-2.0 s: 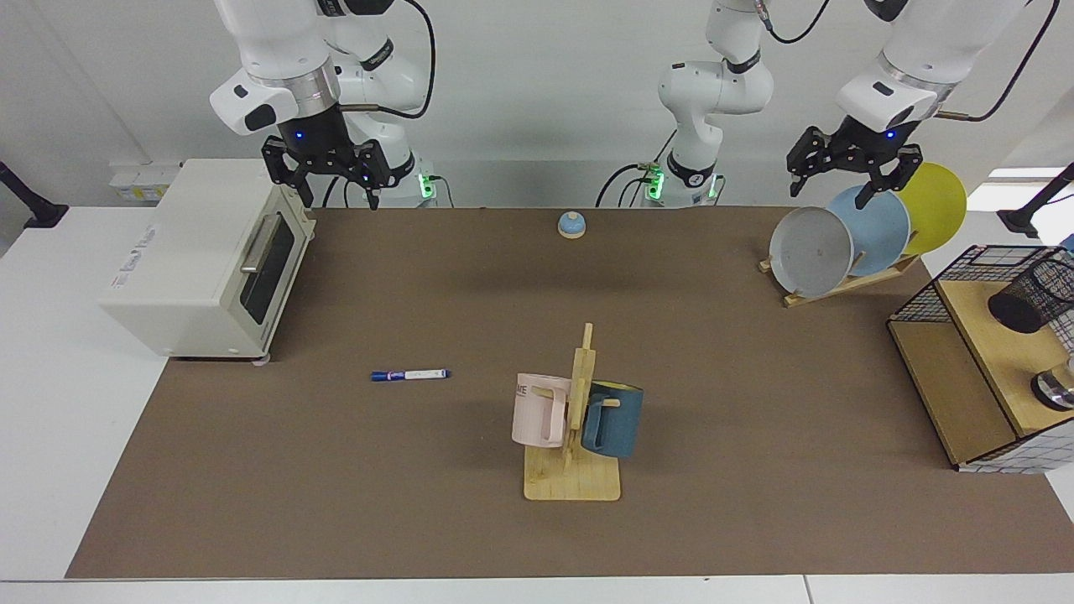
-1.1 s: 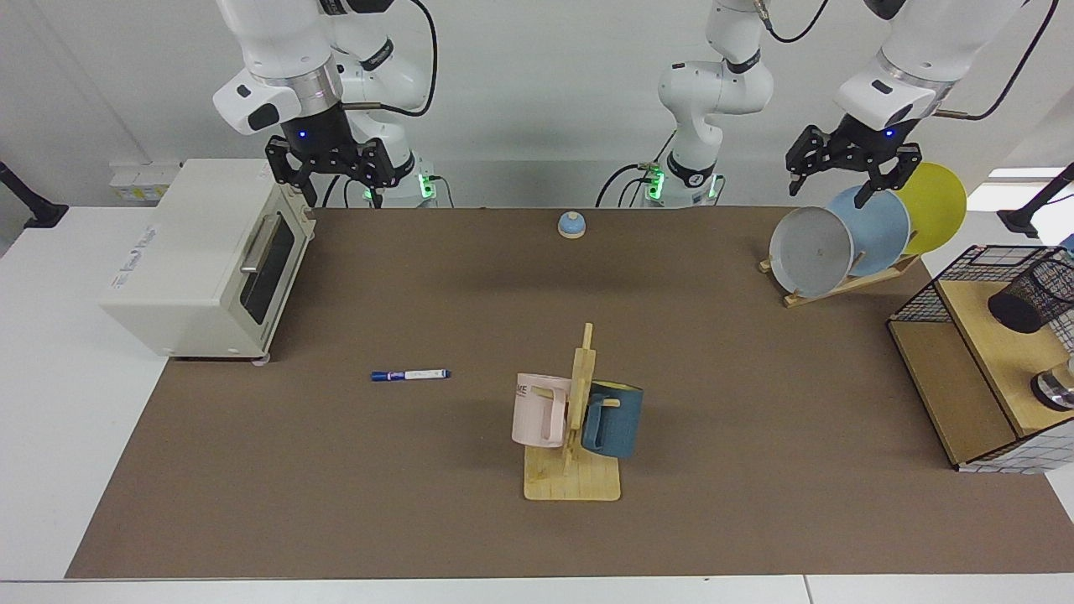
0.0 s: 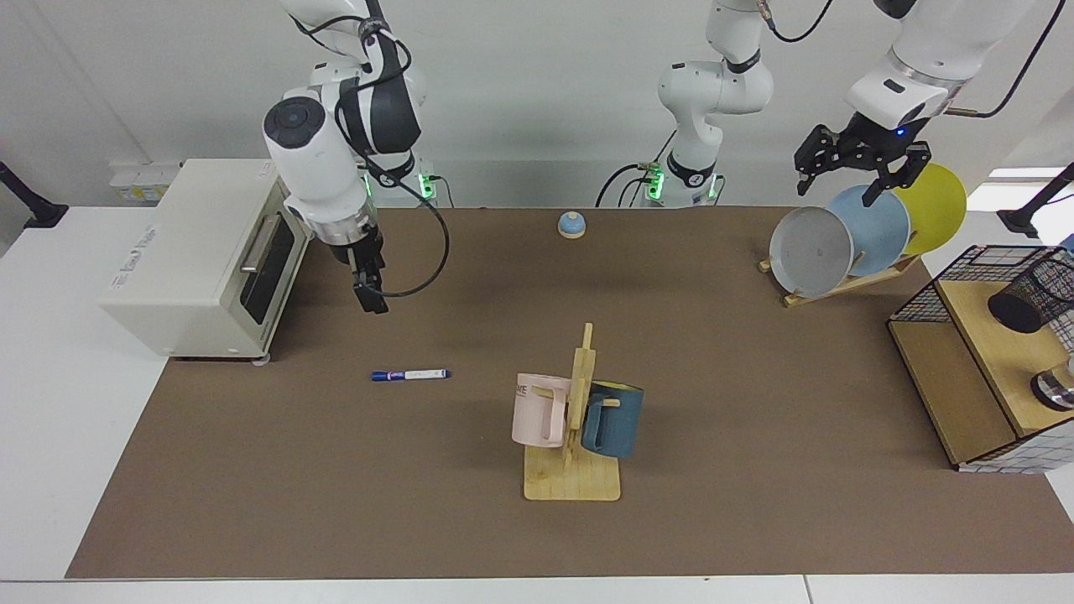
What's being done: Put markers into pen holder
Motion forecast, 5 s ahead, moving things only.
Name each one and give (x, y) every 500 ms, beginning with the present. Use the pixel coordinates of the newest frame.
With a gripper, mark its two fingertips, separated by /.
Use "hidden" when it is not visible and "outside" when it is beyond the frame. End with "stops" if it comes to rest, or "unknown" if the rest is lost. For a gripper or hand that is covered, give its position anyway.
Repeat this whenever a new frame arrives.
blue and white marker: (409, 374) (409, 374) (409, 374) (409, 374) (411, 374) (411, 374) (408, 356) (408, 279) (475, 221) (567, 199) (625, 201)
robot's left gripper: (802, 193)/(864, 202) (804, 192)/(865, 201) (803, 191)/(863, 200) (802, 190)/(863, 200) (802, 190)/(863, 200) (801, 190)/(862, 200) (801, 189)/(862, 198) (796, 188)/(856, 199) (795, 187)/(854, 204) (789, 177)/(832, 211) (720, 188)/(750, 230)
robot's right gripper: (380, 268)/(383, 309) (388, 320)/(385, 361) (396, 339)/(394, 377) (397, 342)/(394, 380) (398, 353)/(396, 388) (399, 368)/(398, 383) (396, 359)/(396, 367) (383, 278)/(383, 286) (447, 224)/(448, 232) (564, 190)/(564, 196) (619, 207)/(621, 213)

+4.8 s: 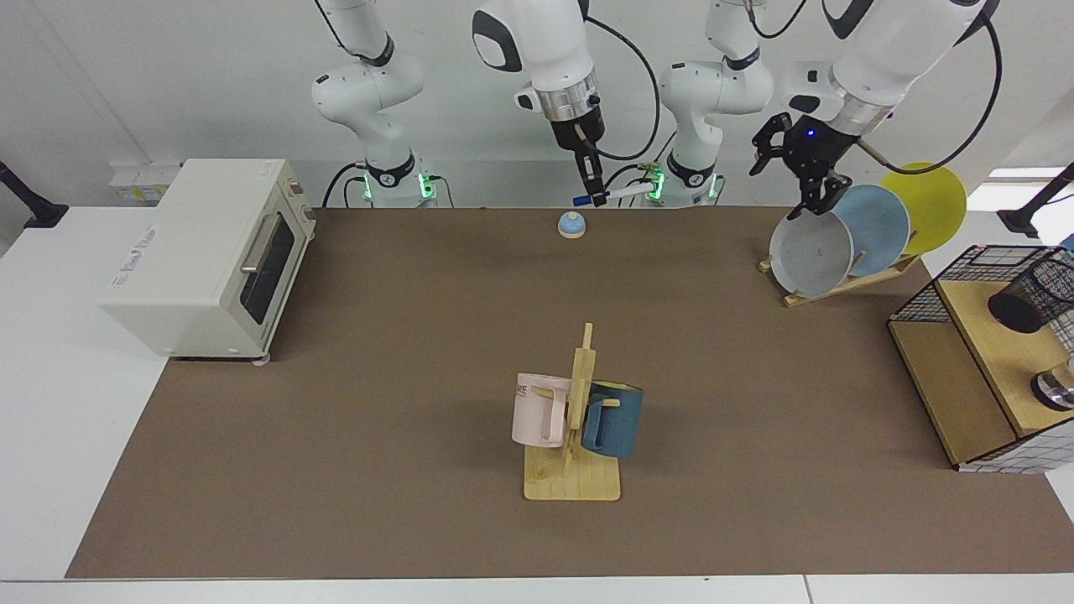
blue and white marker: (613, 195) (642, 209) (641, 211) (639, 213) (637, 218) (636, 220) (636, 220) (651, 227) (674, 235) (810, 216) (931, 193)
robot's left gripper: (755, 176)/(791, 217) (671, 199)/(692, 237) (646, 198)/(663, 231) (647, 210)/(654, 225) (647, 212)/(654, 226) (646, 214)/(651, 224) (643, 214)/(648, 223) (662, 220)/(667, 227) (723, 229)/(729, 235) (840, 203)/(849, 208) (975, 153)/(987, 157)
robot's right gripper: (599, 198)/(600, 204) (626, 215)/(627, 221) (625, 216)/(626, 222) (624, 220)/(625, 226) (624, 221)/(625, 227) (623, 223)/(624, 229) (618, 226)/(619, 235) (531, 221)/(555, 251) (414, 224)/(458, 241) (359, 229)/(414, 236) (329, 226)/(389, 229)

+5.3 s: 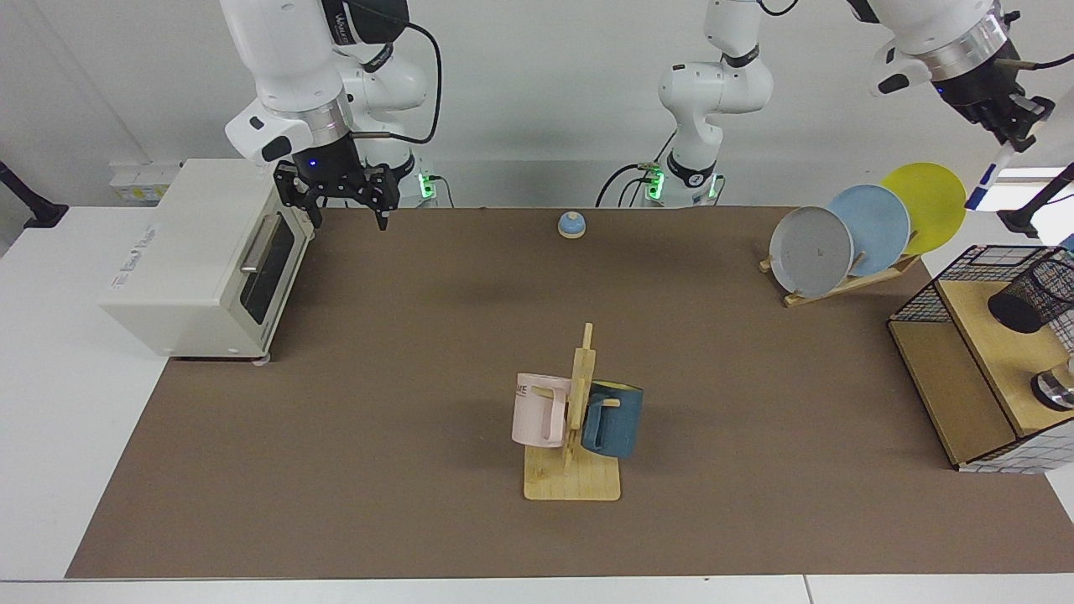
blue and white marker: (990, 176) (1052, 169) hidden hidden hidden hidden (1072, 272) (1072, 273) (1066, 278) (1057, 284) (1052, 288)
robot's left gripper: (1048, 134)/(1061, 139) outside outside outside outside outside outside outside outside (1072, 269)/outside (1068, 264)/outside

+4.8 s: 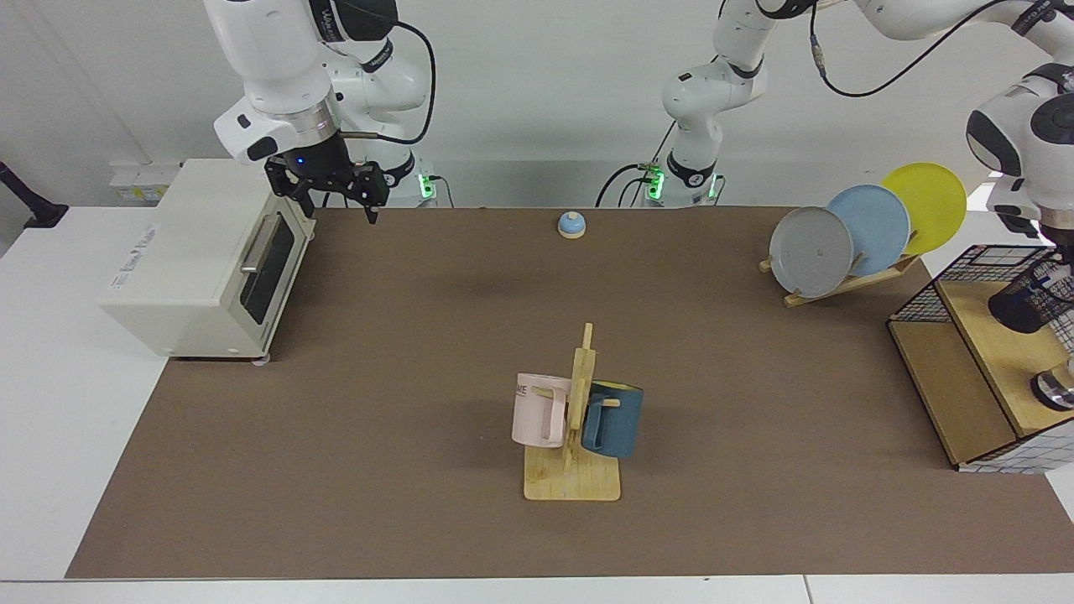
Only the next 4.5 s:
blue and white marker: (1056, 285) (1047, 292) (1040, 297) stops
robot's left gripper: (1072, 270)/outside (1071, 264)/outside outside (999, 191)/(1030, 208) (907, 189)/(963, 210) (810, 198)/(874, 210) (778, 192)/(839, 206) (802, 194)/(864, 204) stops

